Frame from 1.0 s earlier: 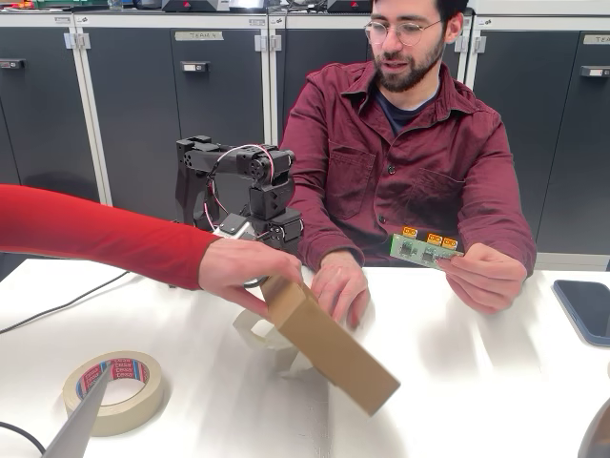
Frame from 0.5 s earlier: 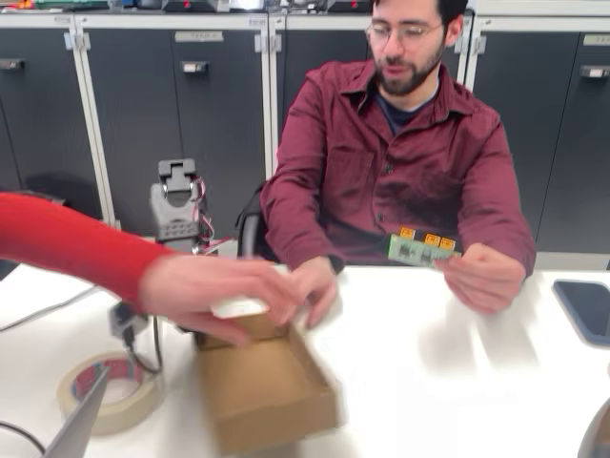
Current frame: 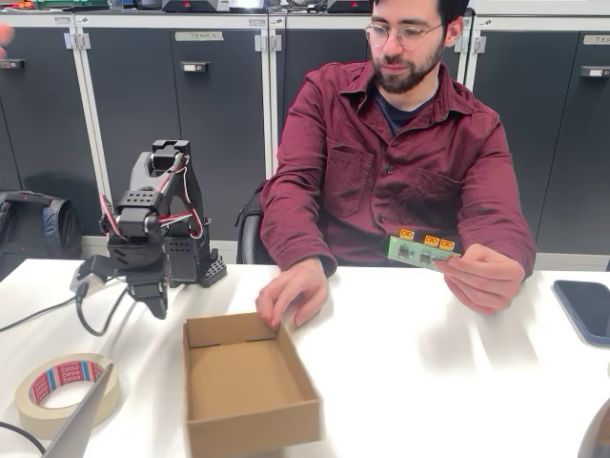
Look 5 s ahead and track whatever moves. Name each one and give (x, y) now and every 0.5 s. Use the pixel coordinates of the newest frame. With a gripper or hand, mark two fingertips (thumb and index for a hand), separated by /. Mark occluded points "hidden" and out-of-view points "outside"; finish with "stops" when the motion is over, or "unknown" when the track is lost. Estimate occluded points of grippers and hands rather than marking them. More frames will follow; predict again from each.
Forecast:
shallow cardboard box: (250, 385) (245, 382) (241, 379) (243, 379) (244, 379) (244, 379) (241, 382) (252, 371) (274, 351) (298, 308) (313, 229)
green circuit board: (423, 253) (424, 252) (424, 251) (424, 250) (423, 249) (424, 249) (427, 250) (430, 249) (433, 248) (438, 247) (449, 247)
black robot gripper: (161, 320)/(166, 312) (158, 326)/(163, 319) (155, 324)/(160, 318) (155, 324)/(161, 318) (155, 324)/(161, 318) (155, 327)/(161, 320) (155, 329)/(161, 322) stops
hand (seated man, maroon sleeve) on the left: (296, 324)/(274, 326) (299, 320)/(275, 323) (297, 313)/(275, 315) (285, 306)/(270, 309) (274, 299)/(264, 303) (273, 303)/(265, 307) (284, 320)/(276, 326) (294, 314)/(286, 323) (303, 294)/(296, 303) (323, 260)/(317, 267) (330, 200)/(321, 207)
hand (seated man, maroon sleeve) on the right: (450, 260)/(436, 264) (450, 259)/(436, 264) (450, 258)/(435, 263) (449, 257)/(435, 261) (449, 255)/(434, 259) (450, 256)/(434, 260) (454, 257)/(439, 261) (457, 257)/(442, 261) (460, 256)/(444, 260) (466, 255)/(449, 258) (478, 256)/(462, 259)
second person's hand (red sleeve): outside outside (42, 367)/(83, 359) (104, 394)/(148, 389) (166, 421)/(212, 420) (189, 432)/(240, 425) (179, 434)/(237, 418) (171, 419)/(229, 396) (164, 394)/(219, 365) outside outside

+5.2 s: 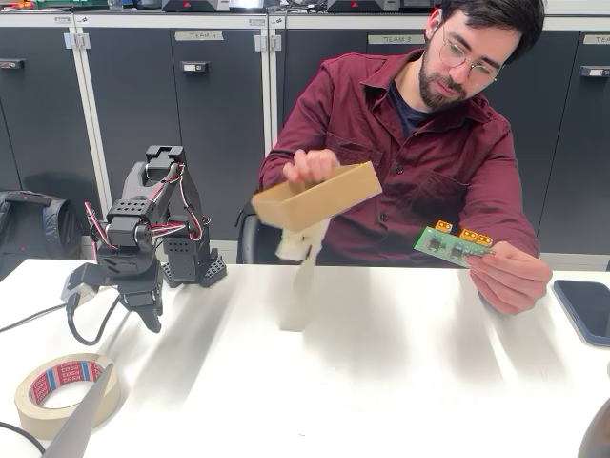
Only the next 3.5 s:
shallow cardboard box: (317, 198) (324, 91) (353, 307) hidden hidden hidden hidden hidden
green circuit board: (454, 247) (458, 250) (484, 266) (487, 270) (474, 272) (451, 281) (418, 291) (399, 282)
black robot gripper: (155, 333)/(161, 326) (154, 317)/(159, 310) (154, 279)/(157, 272) (155, 251)/(158, 245) (192, 243)/(189, 241) (232, 252)/(223, 252) (206, 274)/(203, 270) (166, 303)/(169, 296)
hand (seated man, maroon sleeve) on the left: (331, 177)/(320, 184) (341, 132)/(328, 112) (321, 251)/(293, 268) outside outside (390, 312)/(404, 334) (384, 291)/(394, 299) (366, 284)/(376, 295)
hand (seated man, maroon sleeve) on the right: (483, 257)/(467, 260) (489, 259)/(471, 262) (510, 276)/(491, 278) (518, 279)/(498, 283) (506, 276)/(488, 283) (484, 280)/(469, 289) (450, 293)/(440, 302) (429, 286)/(418, 295)

